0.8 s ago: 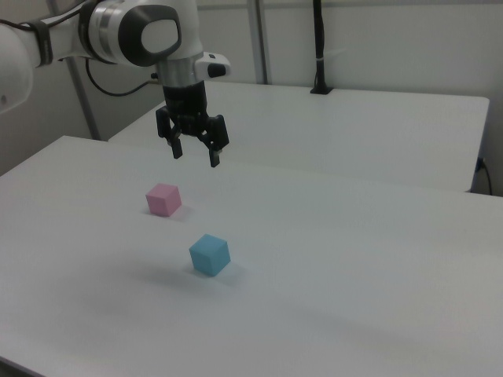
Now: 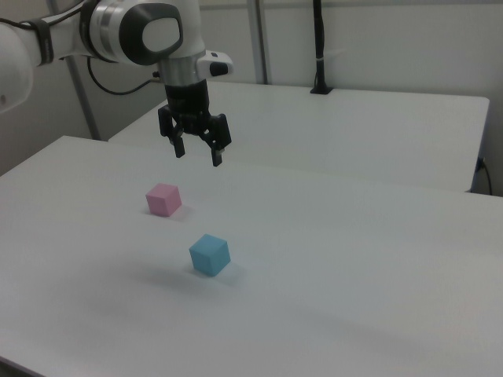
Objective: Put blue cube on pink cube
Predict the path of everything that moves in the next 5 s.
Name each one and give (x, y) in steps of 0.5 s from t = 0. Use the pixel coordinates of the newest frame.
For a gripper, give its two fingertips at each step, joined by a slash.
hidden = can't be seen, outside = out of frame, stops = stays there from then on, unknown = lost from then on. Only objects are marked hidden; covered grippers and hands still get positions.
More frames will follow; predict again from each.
blue cube: (210, 254) (210, 254) (210, 254) (210, 254) (210, 254) (208, 243) (206, 223) (204, 203) (189, 186) (172, 170) (156, 153)
gripper: (217, 165)/(183, 157) (218, 161)/(184, 154) (219, 161)/(185, 153) (217, 183)/(184, 175) (224, 233)/(193, 228) (224, 252)/(195, 248) (220, 257)/(201, 254) (218, 218)/(198, 216) (205, 179)/(185, 177) (173, 161)/(155, 161) (163, 154)/(146, 153)

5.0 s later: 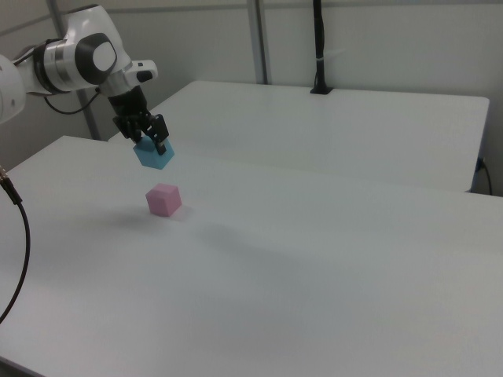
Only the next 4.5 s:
blue cube: (154, 152) (157, 165) (159, 176) (160, 179) (159, 181) stops
gripper: (163, 154)/(147, 152) (166, 165)/(150, 163) (170, 180)/(154, 178) (170, 183)/(154, 181) (166, 183)/(150, 181) (163, 184)/(147, 181) (165, 183)/(141, 178) (151, 157)/(127, 152) (170, 144)/(142, 136) (180, 162)/(148, 155)

